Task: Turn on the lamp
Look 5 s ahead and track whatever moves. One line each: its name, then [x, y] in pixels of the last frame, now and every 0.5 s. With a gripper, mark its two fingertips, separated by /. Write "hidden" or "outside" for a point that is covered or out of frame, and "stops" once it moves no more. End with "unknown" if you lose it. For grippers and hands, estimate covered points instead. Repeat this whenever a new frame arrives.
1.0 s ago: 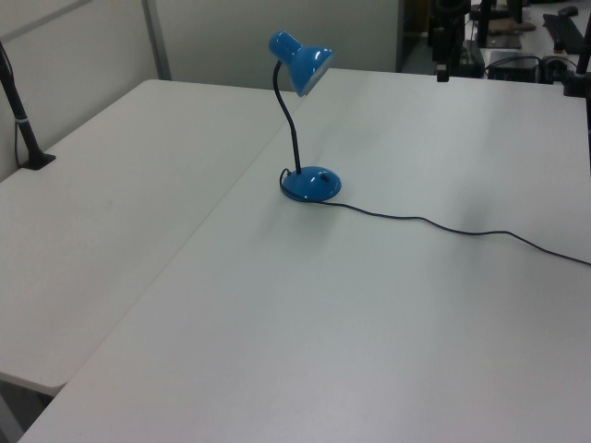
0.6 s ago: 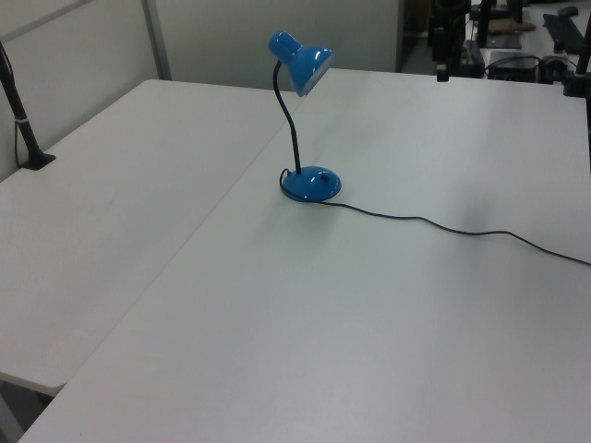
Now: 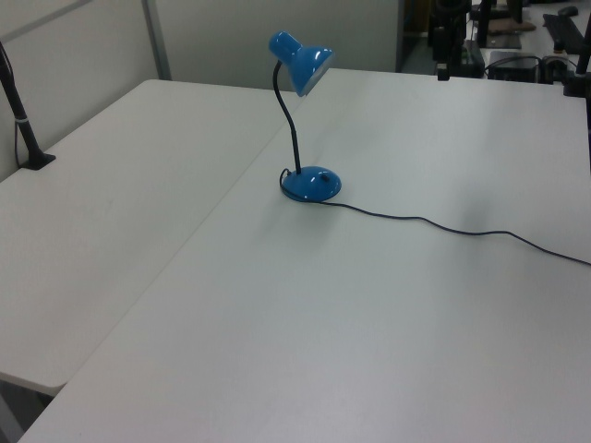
gripper: [455, 66]/[444, 80] [436, 75]/[430, 84] [390, 105]/[390, 106] [343, 151]/[342, 151] [323, 169]/[322, 170] [321, 176]/[320, 177] [322, 179]/[321, 180] [320, 180]/[319, 180] [316, 170]/[316, 171] [317, 171]/[317, 171] [320, 174]/[319, 174]

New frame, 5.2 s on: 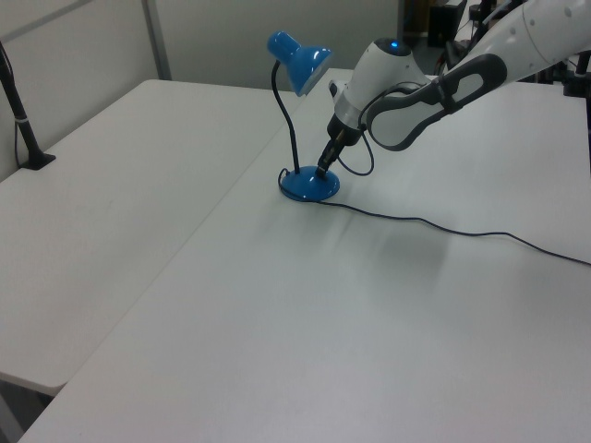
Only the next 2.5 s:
gripper: [320, 174]/[319, 174] [319, 175]/[319, 176] [319, 175]/[319, 175] [349, 155]/[349, 156] [440, 101]/[435, 109] [453, 77]/[443, 93]

